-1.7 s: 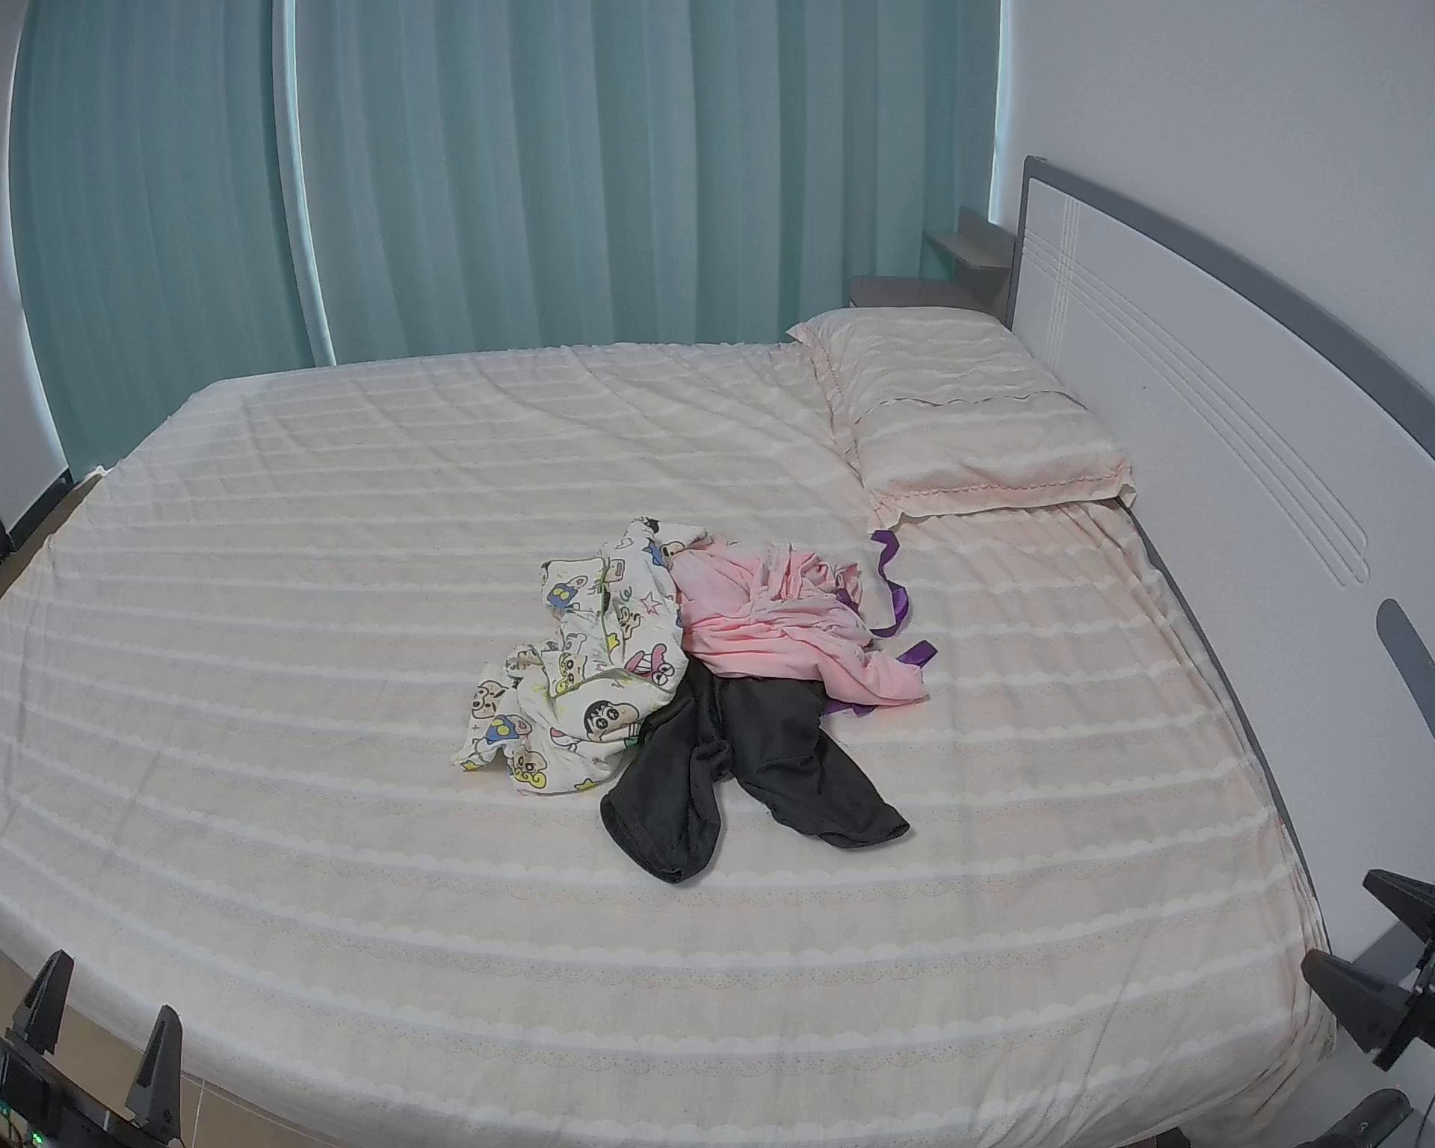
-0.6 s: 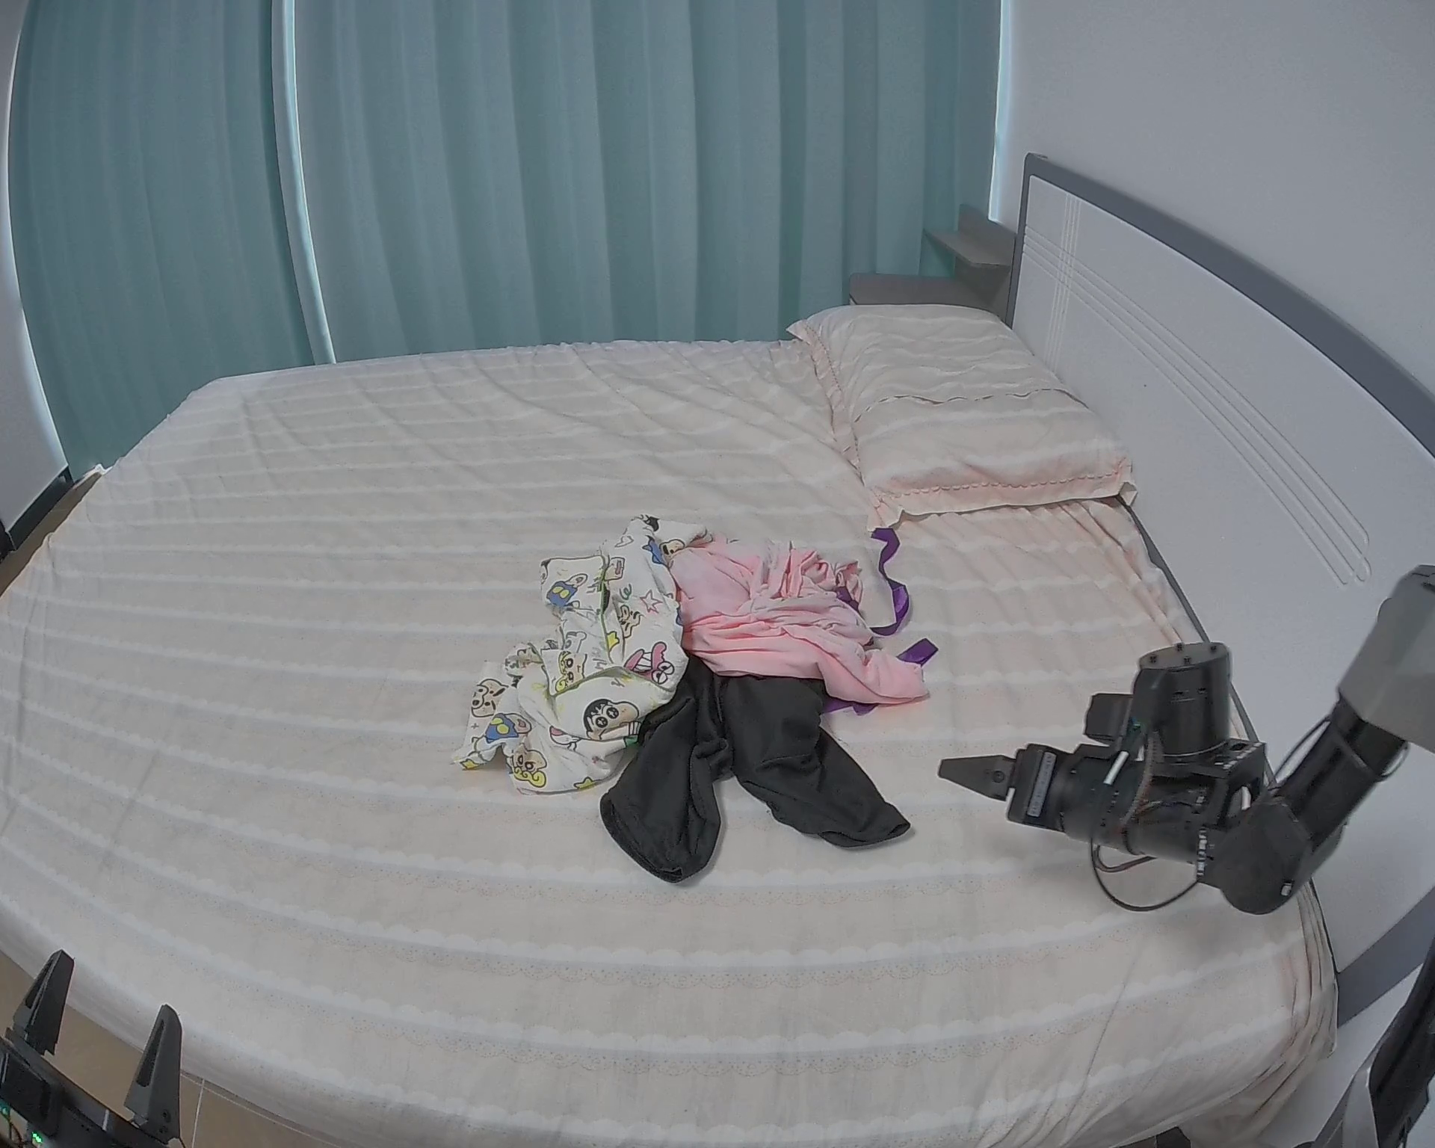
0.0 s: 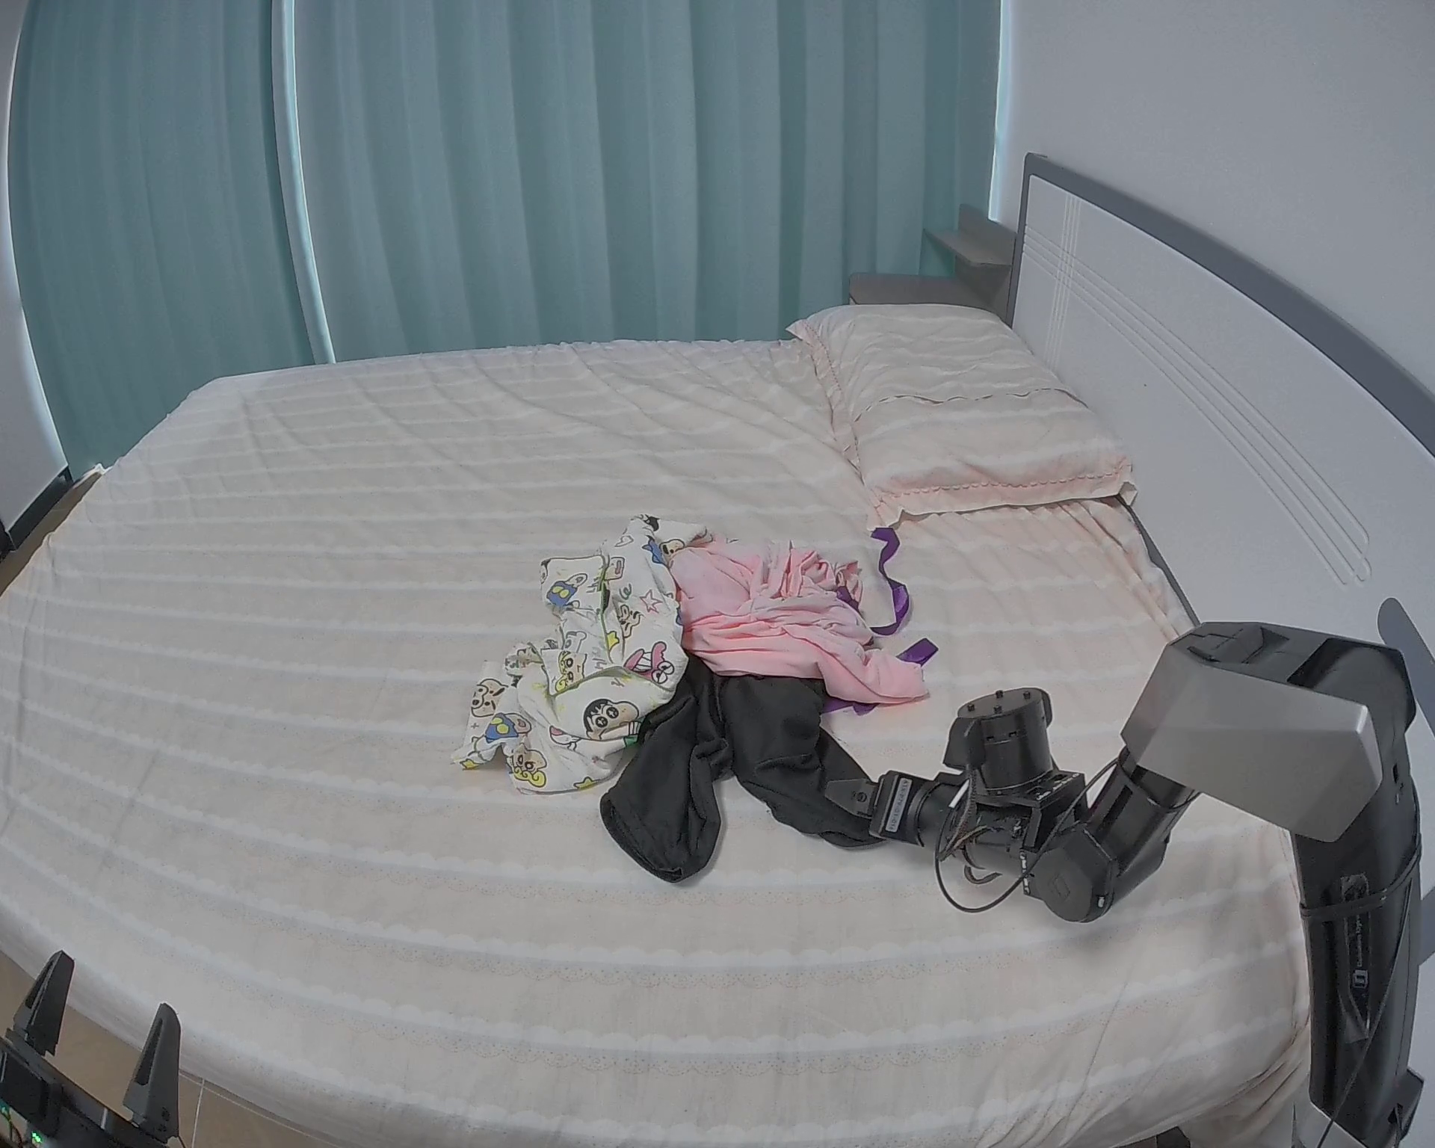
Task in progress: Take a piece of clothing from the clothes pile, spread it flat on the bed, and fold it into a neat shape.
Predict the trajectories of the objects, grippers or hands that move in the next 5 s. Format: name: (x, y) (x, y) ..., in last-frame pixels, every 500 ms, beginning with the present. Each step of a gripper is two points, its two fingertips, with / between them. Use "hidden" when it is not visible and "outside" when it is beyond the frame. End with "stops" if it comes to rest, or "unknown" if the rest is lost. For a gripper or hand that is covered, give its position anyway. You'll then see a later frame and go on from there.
black T-shirt: (738, 749) (738, 749) (738, 749) (742, 750) (747, 752) (750, 752) (754, 753) (758, 753) (761, 753) (765, 753) (763, 782)
robot's left gripper: (67, 957)/(166, 1007) (67, 956)/(166, 1007) (39, 927)/(134, 984) (120, 875)/(211, 989) (311, 899)/(399, 956) (481, 875)/(592, 876) (591, 859)/(696, 842) (620, 842)/(719, 823) (655, 829)/(677, 824) (651, 792)/(658, 789) (632, 636)/(641, 630)
robot's right gripper: (836, 785)/(919, 806) (807, 802)/(841, 809) (864, 814)/(869, 816) (893, 809)/(898, 811) (908, 803)/(912, 805) (919, 810)/(923, 812) (923, 820)/(927, 822) (923, 825)/(927, 827) (923, 832)/(927, 834) (918, 822)/(922, 824) (1004, 534)/(1006, 538)

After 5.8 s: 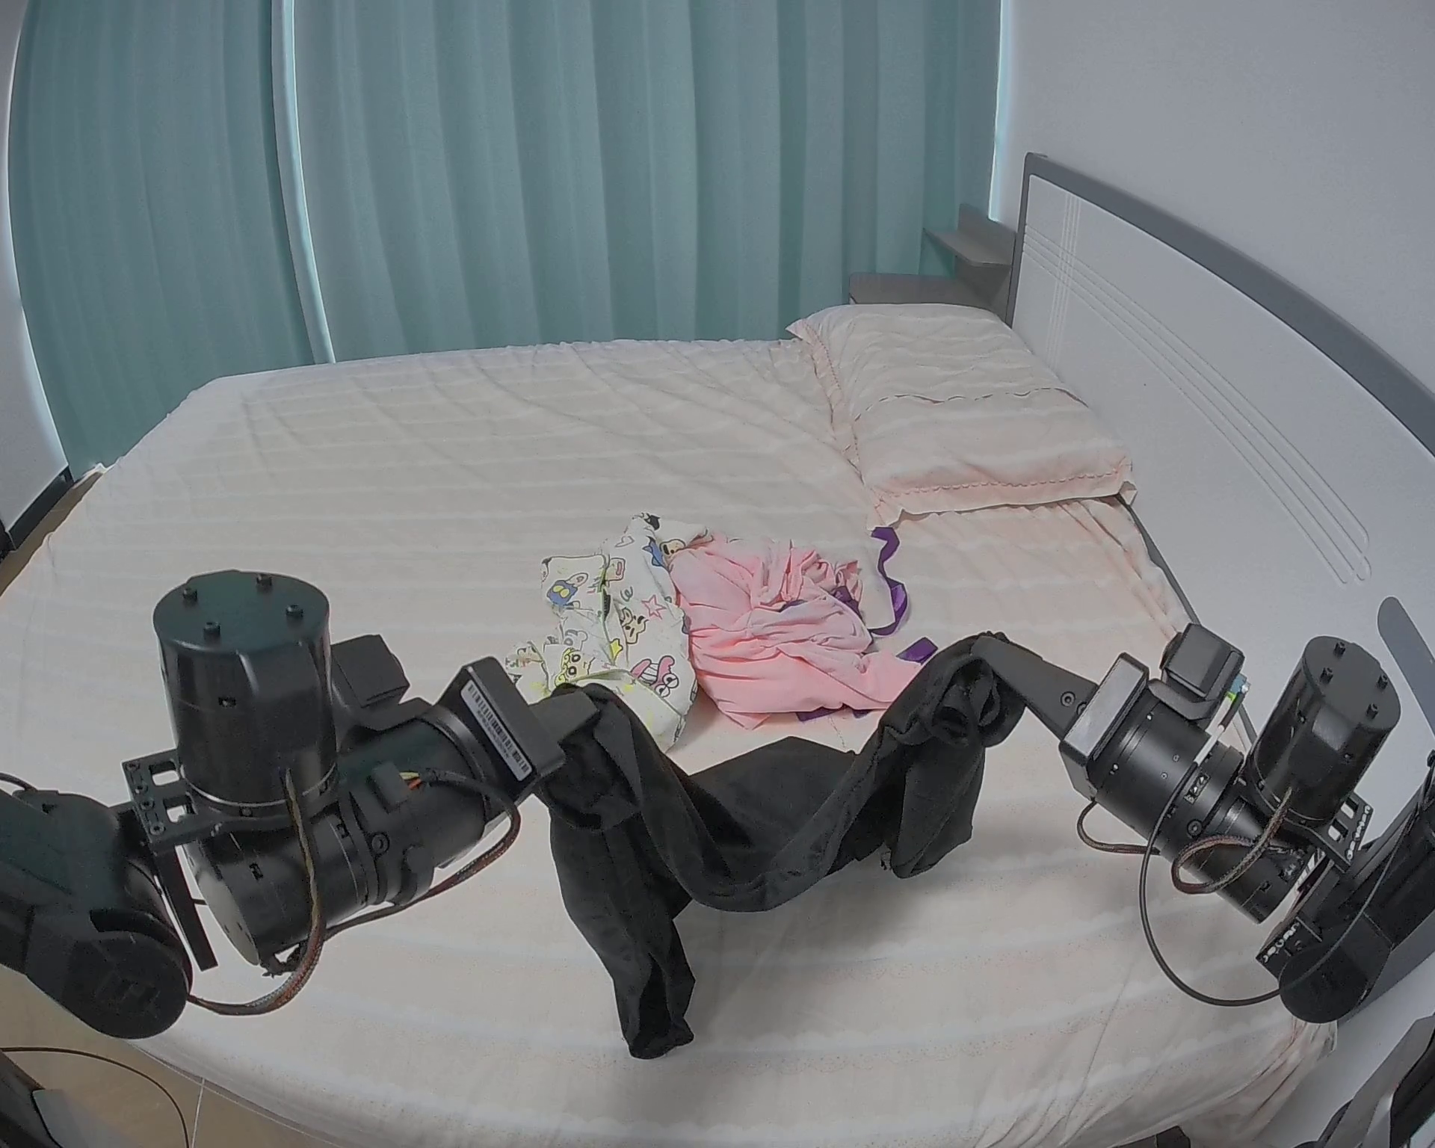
black T-shirt: (760, 827) (756, 803) (747, 794) (740, 797) (743, 811) (751, 821) (757, 834) (758, 840) (760, 841) (762, 841) (765, 827)
robot's left gripper: (579, 711)/(585, 704) (568, 769)/(574, 763) (551, 755)/(557, 748) (536, 742)/(541, 735) (523, 721)/(528, 714) (500, 700)/(505, 693) (492, 691)/(497, 684) (492, 694)/(497, 686) (486, 682)/(490, 674) (486, 695)/(491, 687) (474, 737)/(478, 730)
robot's right gripper: (984, 645)/(986, 648) (983, 679)/(986, 682) (981, 680)/(983, 684) (976, 680)/(978, 683) (962, 673)/(964, 676) (969, 663)/(971, 666) (967, 662)/(969, 665) (963, 665)/(965, 668) (970, 656)/(972, 659) (991, 644)/(993, 647) (1061, 676)/(1062, 678)

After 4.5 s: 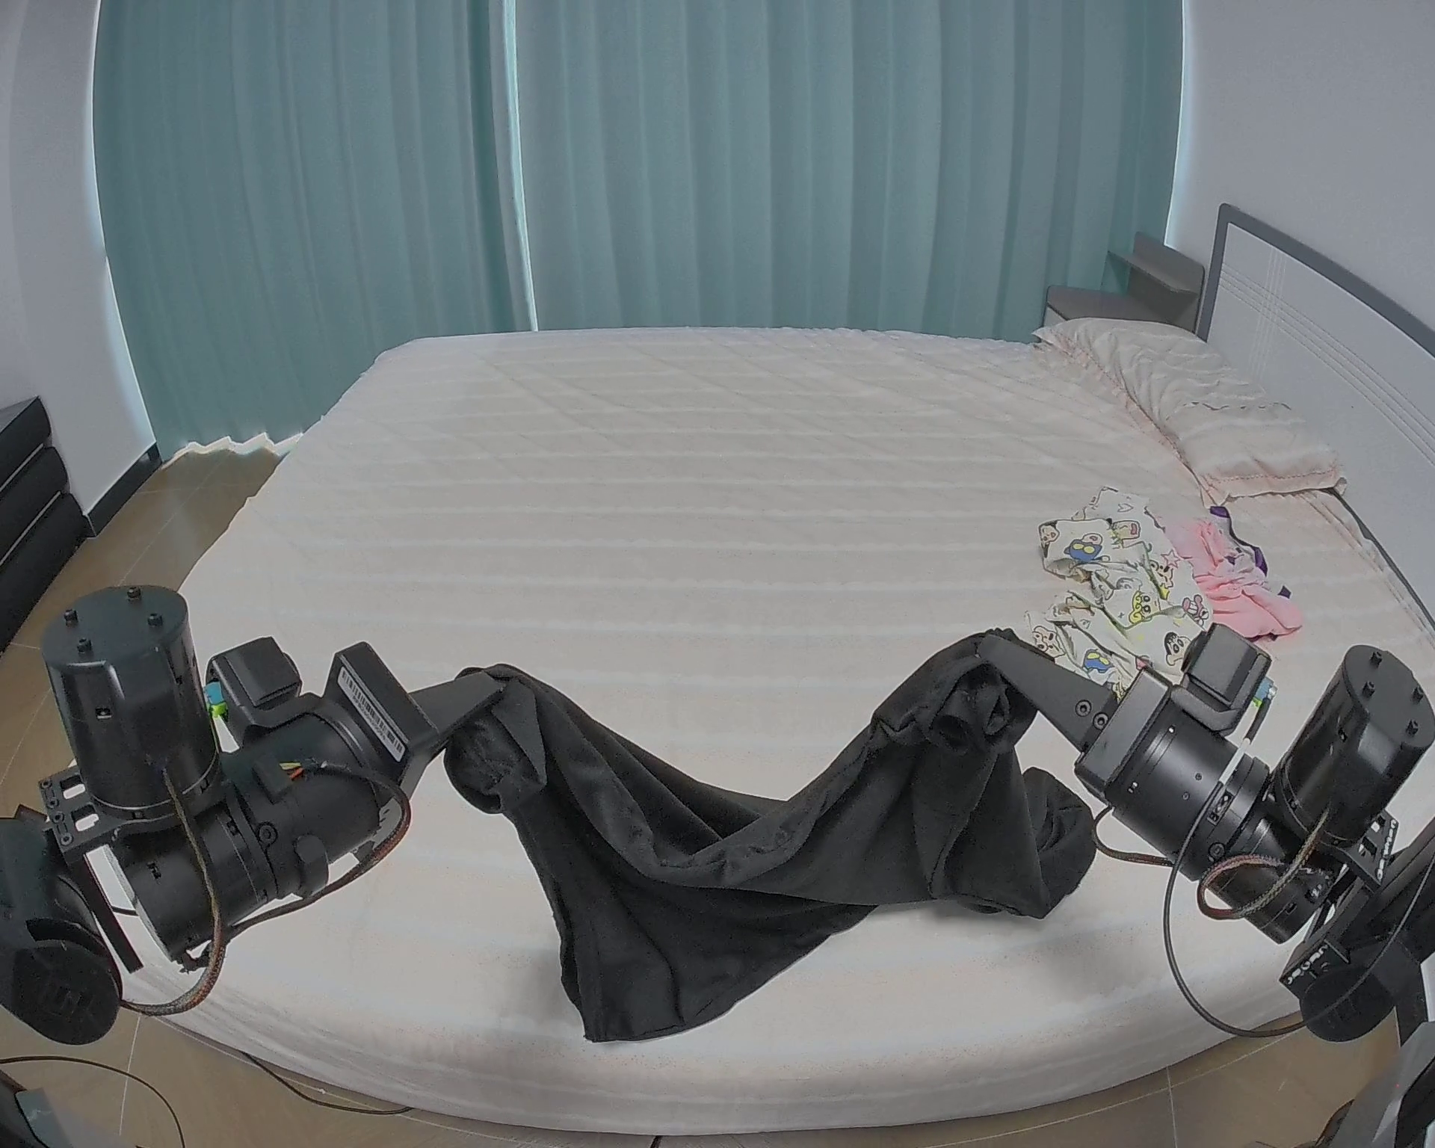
black T-shirt: (762, 841) (765, 827) (812, 774) (857, 673) (844, 703) (844, 736) (828, 791) (821, 855) (812, 865) stops
robot's left gripper: (486, 695)/(491, 687) (474, 737)/(478, 730) (400, 645)/(403, 635) (366, 525)/(368, 514) (471, 562)/(476, 553) (519, 565)/(524, 557) (542, 608)/(547, 601) (520, 687)/(580, 603) (466, 670)/(520, 592) (437, 664)/(494, 592) (432, 691)/(485, 617)
robot's right gripper: (991, 644)/(993, 647) (1061, 676)/(1062, 678) (1276, 420)/(1272, 426) (1286, 164)/(1285, 172) (1138, 303)/(1139, 309) (1095, 310)/(1096, 316) (1023, 395)/(1025, 399) (970, 483)/(1010, 539) (970, 585)/(1024, 642) (959, 654)/(1020, 702) (940, 687)/(1004, 731)

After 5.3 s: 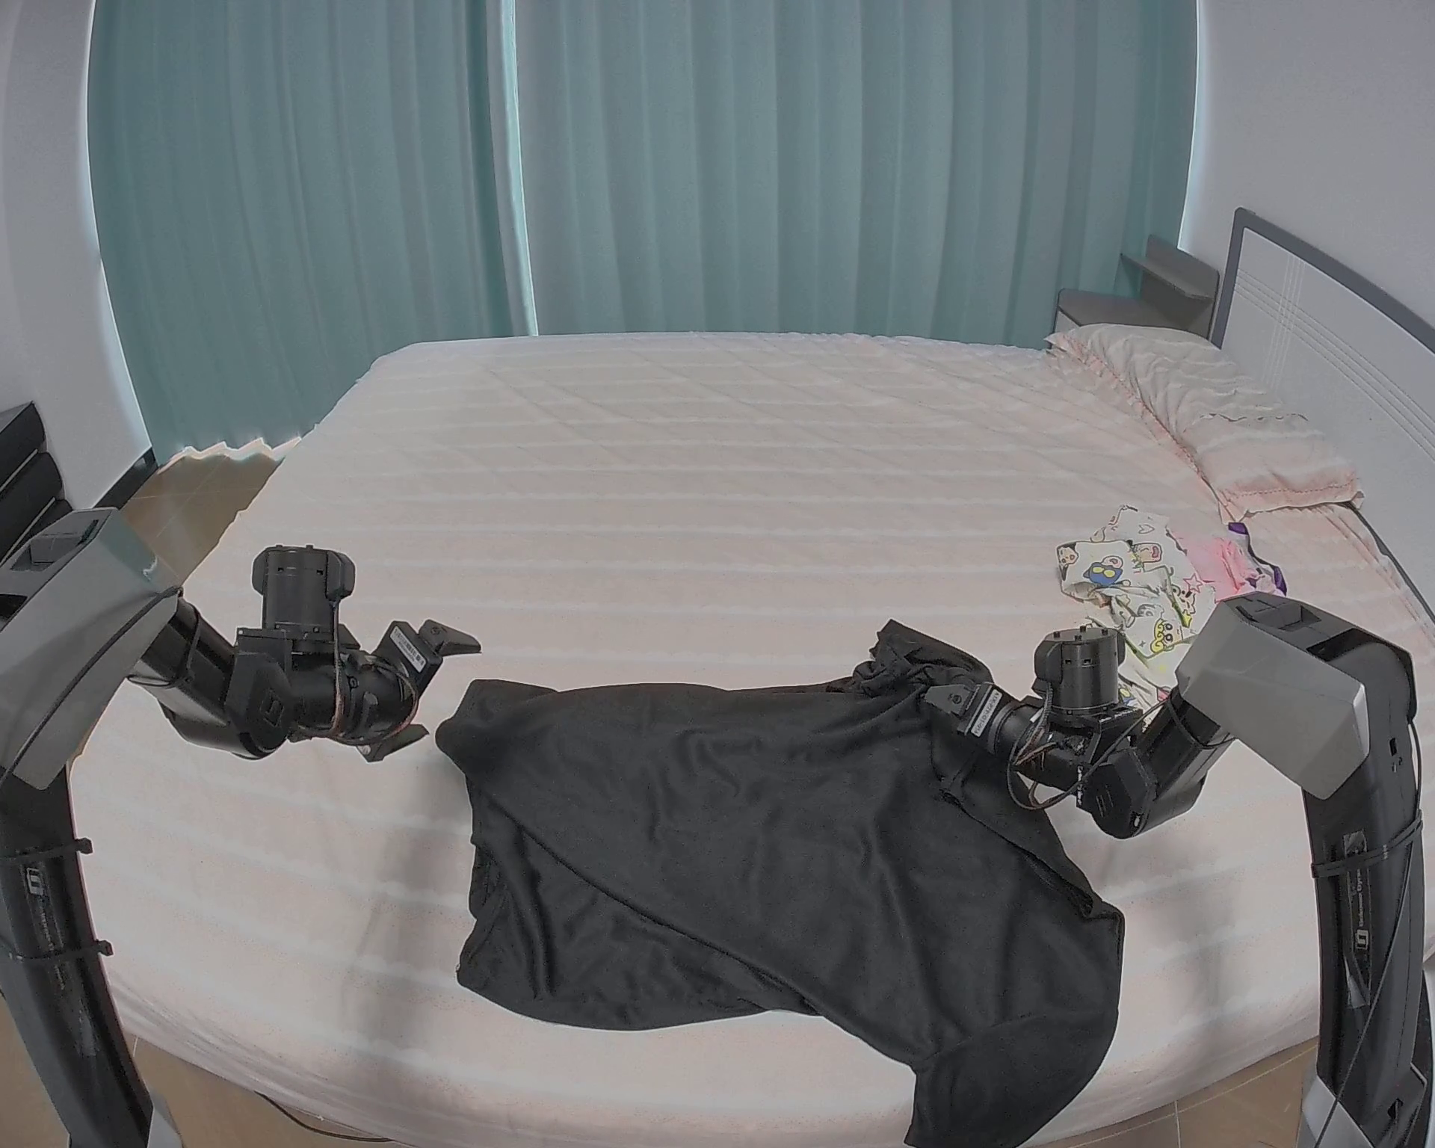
robot's left gripper: (425, 728)/(476, 649) (433, 767)/(471, 668) (433, 787)/(471, 690) (438, 808)/(478, 713) (440, 813)/(479, 718) (446, 831)/(487, 737) stops
robot's right gripper: (934, 693)/(999, 736) (949, 735)/(956, 739) (1008, 652)/(1011, 655) (1055, 633)/(1060, 637) (1022, 599)/(1076, 650) (898, 606)/(955, 666) (885, 623)/(931, 668) (911, 581)/(914, 585) (897, 609)/(938, 641) (866, 649)/(924, 675) (891, 577)/(895, 579)

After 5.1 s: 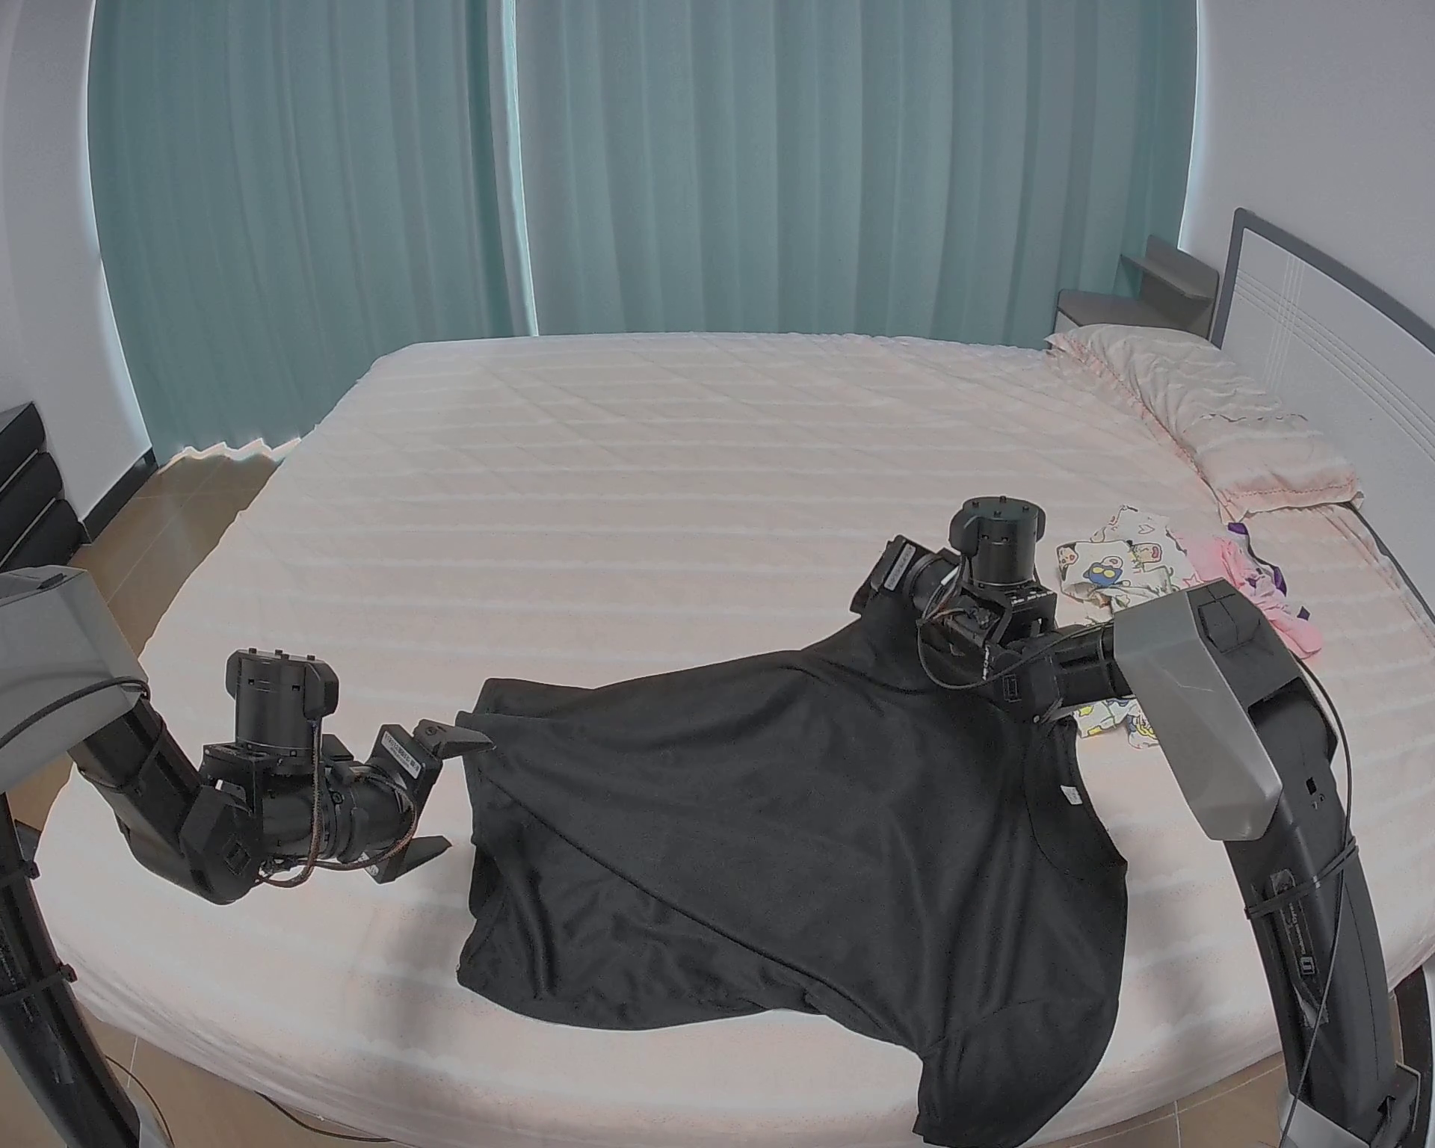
black T-shirt: (823, 839) (823, 839) (822, 835) (820, 816) (817, 797) (815, 790) (812, 791) (808, 798) (804, 806) (796, 802) (787, 793)
robot's left gripper: (446, 839)/(487, 746) (447, 845)/(489, 752) (447, 861)/(495, 773) (459, 889)/(514, 805) (458, 919)/(524, 844) (468, 909)/(548, 851) (494, 912)/(499, 909) (440, 944)/(446, 942) (423, 945)/(429, 942) (430, 945)/(436, 942) (438, 942)/(444, 939)
robot's right gripper: (895, 553)/(899, 555) (894, 539)/(940, 564) (928, 570)/(998, 609) (982, 673)/(1046, 728) (1042, 752)/(1094, 822) (1050, 775)/(1099, 846) (1050, 799)/(1104, 864) (1047, 846)/(1113, 893) (1049, 874)/(1115, 911) (1070, 845)/(1073, 847) (1059, 775)/(1074, 783)

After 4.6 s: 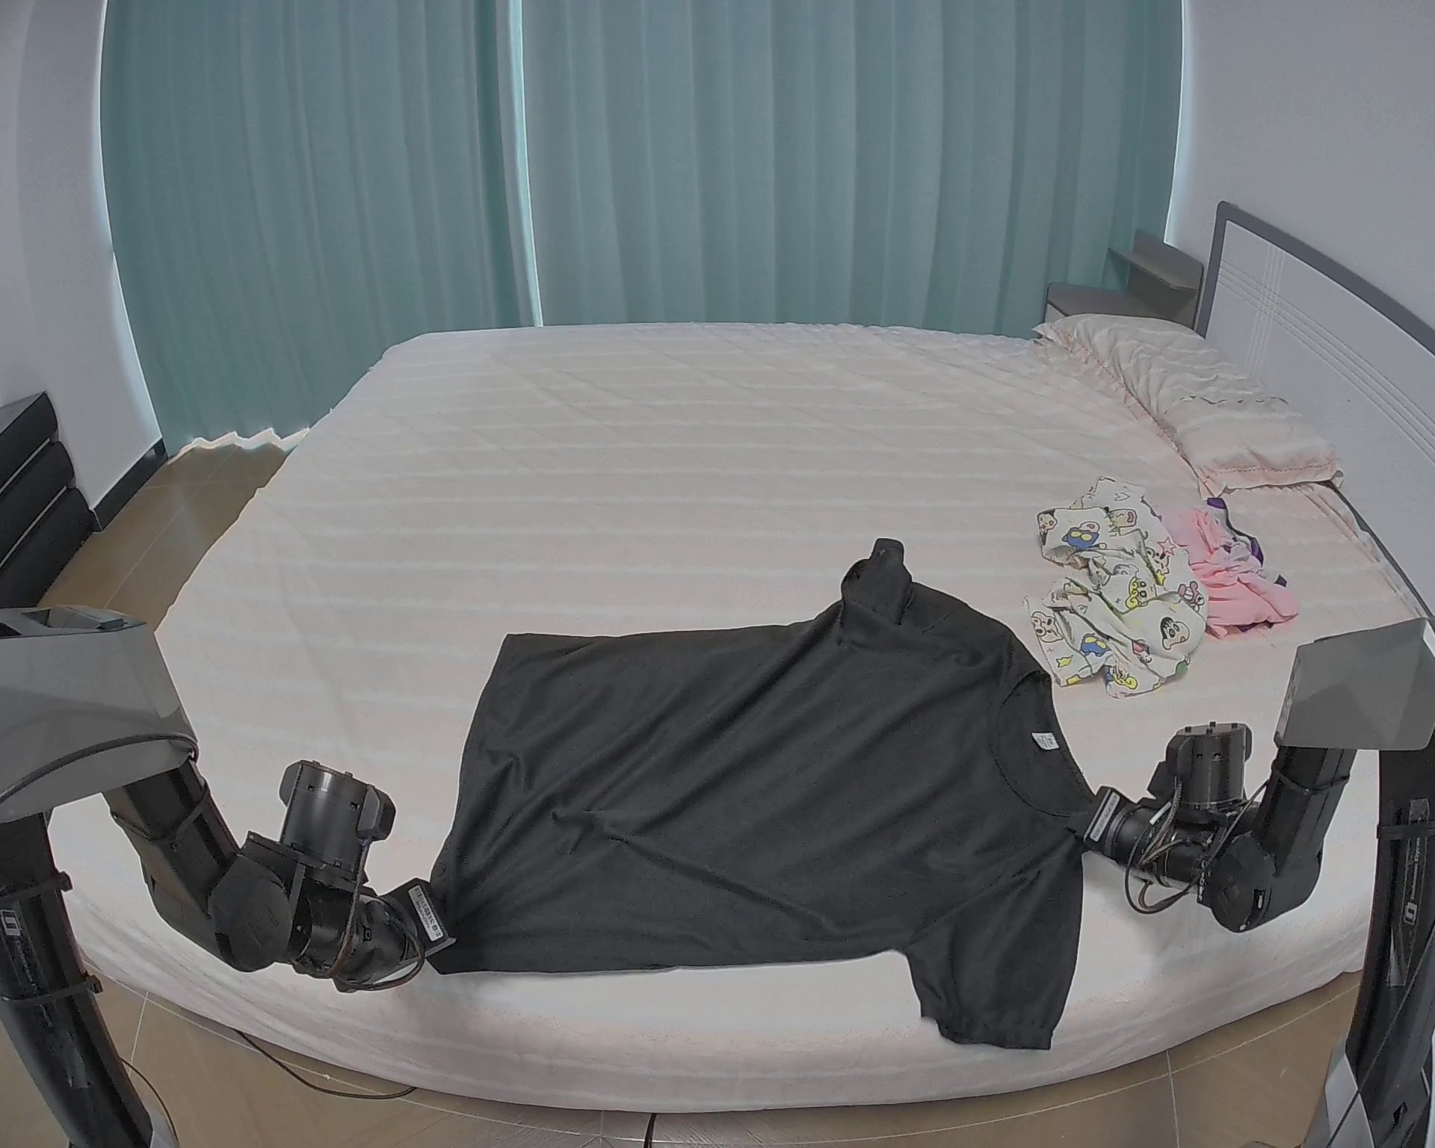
black T-shirt: (794, 801) (785, 792) (785, 792) (785, 792) (786, 793) (790, 803) (791, 821) (785, 835) (781, 842) (778, 859) (778, 895)
robot's left gripper: (430, 946)/(436, 943) (440, 942)/(446, 939) (450, 948)/(456, 944) (451, 951)/(456, 947) (450, 951)/(456, 948) (448, 958)/(453, 954) (430, 984)/(436, 982) (405, 1014)/(448, 1002) (382, 972)/(470, 931) (382, 915)/(458, 853) (391, 896)/(457, 820)
robot's right gripper: (1075, 821)/(1078, 823) (1046, 765)/(1085, 786) (1072, 800)/(1123, 849) (1026, 904)/(1090, 940) (1002, 964)/(1057, 985) (1056, 998)/(1061, 1000) (1087, 1053)/(1092, 1053) (1068, 1070)/(1091, 1070) (1055, 950)/(1132, 969) (1049, 836)/(1113, 883) (1044, 853)/(1109, 898)

